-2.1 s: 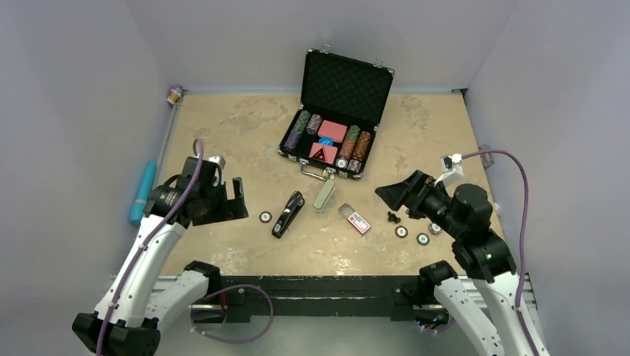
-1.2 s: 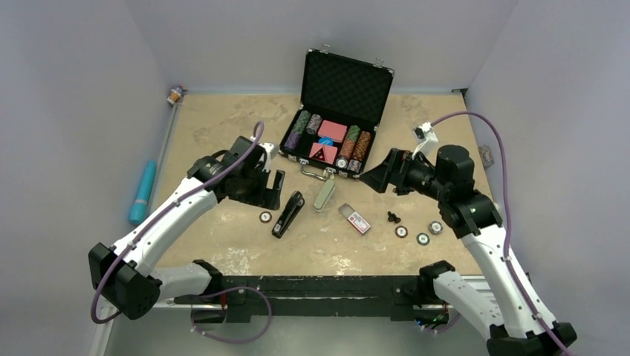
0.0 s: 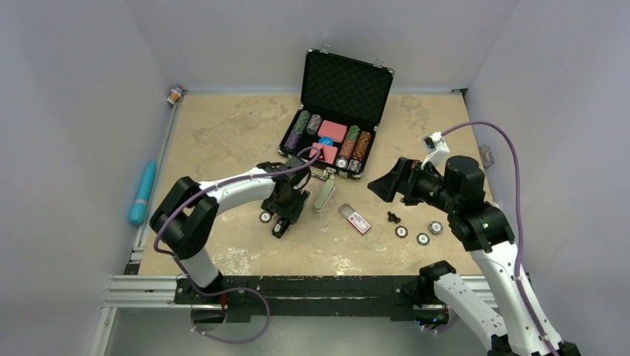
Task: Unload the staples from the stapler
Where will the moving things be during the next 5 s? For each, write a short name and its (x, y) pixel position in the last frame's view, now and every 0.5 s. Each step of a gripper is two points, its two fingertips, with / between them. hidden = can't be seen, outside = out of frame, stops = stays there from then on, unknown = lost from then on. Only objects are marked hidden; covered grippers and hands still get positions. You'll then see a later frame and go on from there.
black stapler: (288, 214) (288, 215) (285, 215) (283, 212) (293, 205) (307, 185) (313, 168) (316, 160) (315, 159) (317, 153) (319, 154)
robot's left gripper: (274, 214)/(293, 222) (284, 220)/(291, 223) (280, 221)/(289, 224) (275, 219)/(284, 221) (290, 206)/(299, 209) (304, 190)/(312, 192) (310, 173)/(318, 174) (314, 167)/(320, 167) (316, 166)/(320, 166) (322, 160)/(327, 160) (322, 159)/(327, 159)
robot's right gripper: (369, 184)/(391, 184) (368, 183)/(389, 182) (375, 196)/(395, 192) (379, 200)/(398, 196) (378, 196)/(386, 189) (370, 175)/(369, 169) (374, 144)/(358, 140) (364, 146)/(352, 140) (332, 137)/(323, 134) (319, 128)/(312, 125) (317, 127)/(314, 126)

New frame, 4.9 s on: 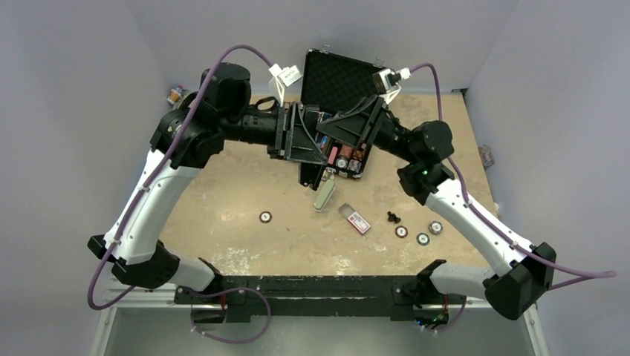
black stapler: (316, 151) (337, 173) (344, 185) (334, 162) (332, 158) (327, 154) (325, 152) (325, 155) (322, 159) (314, 176) (305, 198)
robot's left gripper: (322, 159)/(327, 159) (304, 167)/(322, 166) (307, 178)/(322, 174) (325, 158)/(332, 158) (336, 154)/(339, 153) (329, 152)/(333, 151) (327, 149)/(330, 147) (321, 154)/(330, 150) (283, 173)/(299, 170) (258, 171)/(276, 163) (277, 174)/(280, 172)
robot's right gripper: (316, 126)/(313, 125) (328, 143)/(327, 142) (333, 152)/(334, 153) (320, 128)/(322, 132) (319, 122)/(321, 125) (318, 125)/(322, 129) (318, 132)/(319, 133) (320, 136)/(321, 137) (319, 142)/(323, 143) (303, 167)/(311, 168) (297, 190)/(306, 190)

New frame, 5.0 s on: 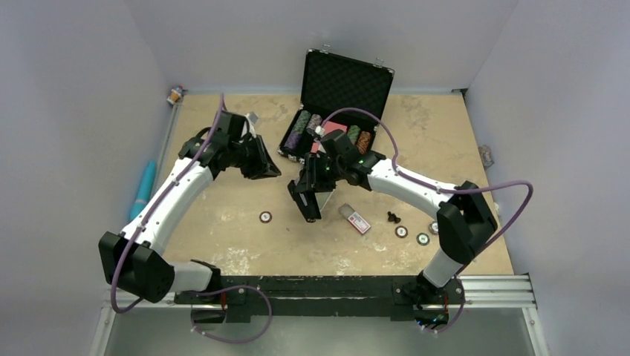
black stapler: (305, 199) (306, 200) (306, 203) (307, 205) (307, 206) (308, 206) (311, 194) (309, 183) (308, 199) stops
robot's left gripper: (277, 174)/(280, 173) (288, 182)/(288, 182) (295, 183)/(295, 183) (295, 188)/(295, 188) (295, 191)/(295, 191) (292, 201)/(292, 201) (289, 214)/(289, 214) (289, 219)/(289, 219) (287, 180)/(288, 180) (298, 180)/(298, 180) (294, 204)/(294, 204)
robot's right gripper: (297, 190)/(306, 190) (298, 194)/(307, 194) (298, 196)/(306, 196) (298, 199)/(307, 199) (299, 200)/(308, 200) (300, 199)/(309, 199) (300, 180)/(309, 181) (303, 177)/(312, 178) (302, 194)/(311, 195) (302, 193)/(311, 193) (306, 184)/(315, 184)

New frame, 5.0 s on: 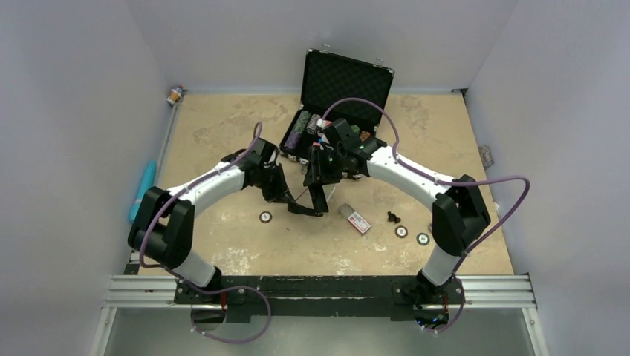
black stapler: (312, 200) (304, 182) (307, 198) (309, 206) (308, 204) (309, 200) (309, 196) (306, 190) (301, 181) (296, 184) (295, 185)
robot's left gripper: (294, 203)/(294, 203) (298, 224)/(298, 224) (276, 214)/(291, 208) (287, 190)/(299, 185) (292, 178)/(294, 180) (295, 176)/(297, 177) (290, 176)/(293, 176) (276, 174)/(280, 174) (265, 169)/(269, 169) (261, 174)/(265, 174) (261, 175)/(266, 175)
robot's right gripper: (306, 184)/(315, 184) (298, 172)/(307, 174) (300, 192)/(309, 192) (303, 198)/(307, 194) (303, 194)/(303, 190) (304, 188)/(304, 184) (311, 184)/(309, 180) (315, 172)/(310, 173) (307, 161)/(301, 164) (299, 165)/(294, 167) (296, 167)/(290, 169)

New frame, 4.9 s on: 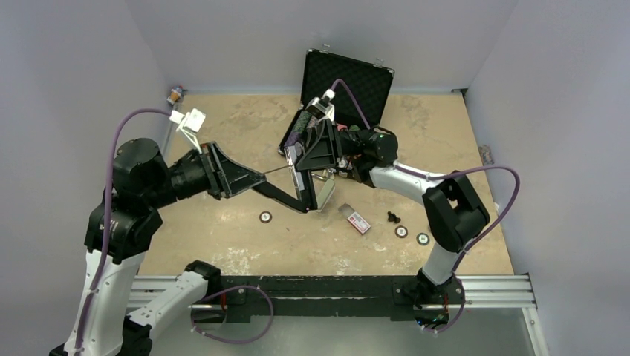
black stapler: (295, 185) (293, 187) (291, 193) (289, 187) (283, 183) (277, 180) (274, 178) (273, 177) (263, 173) (249, 186) (244, 194)
robot's left gripper: (260, 175)/(265, 176) (272, 167)/(276, 166) (263, 158)/(278, 159) (254, 169)/(267, 169) (260, 162)/(269, 165) (267, 158)/(273, 159) (270, 154)/(275, 154) (270, 155)/(276, 154) (259, 155)/(267, 152) (246, 173)/(255, 169) (236, 188)/(244, 185)
robot's right gripper: (296, 166)/(291, 169) (290, 175)/(285, 178) (285, 187)/(281, 191) (288, 176)/(280, 176) (283, 174)/(274, 172) (273, 171)/(265, 170) (269, 169)/(263, 169) (276, 174)/(262, 172) (289, 149)/(302, 153) (305, 162)/(323, 163) (310, 165)/(328, 166)

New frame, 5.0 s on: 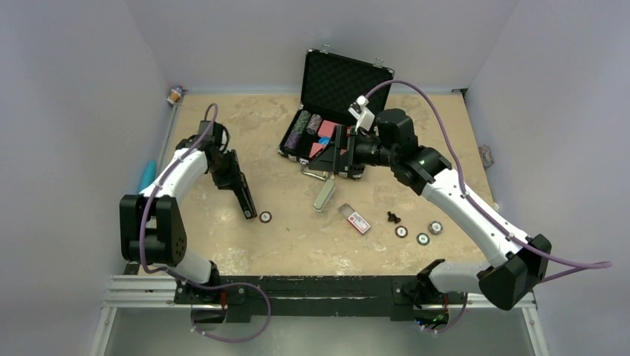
pale green stapler: (325, 195) (325, 195) (325, 195) (325, 195) (325, 195) (325, 195) (325, 195) (325, 195) (324, 195) (323, 190) (324, 174)
robot's left gripper: (236, 188)/(244, 185) (228, 182)/(252, 174) (224, 176)/(249, 168) (220, 174)/(247, 165) (245, 181)/(274, 180) (280, 181)/(306, 187) (300, 190)/(323, 200) (309, 200)/(327, 210) (318, 203)/(324, 207) (317, 200)/(324, 204) (323, 187)/(330, 188)
robot's right gripper: (310, 165)/(328, 166) (314, 164)/(332, 165) (317, 168)/(335, 168) (328, 179)/(344, 179) (348, 184)/(363, 185) (353, 180)/(370, 180) (351, 177)/(369, 175) (344, 177)/(364, 174) (343, 177)/(363, 173) (345, 177)/(364, 173) (351, 176)/(365, 166)

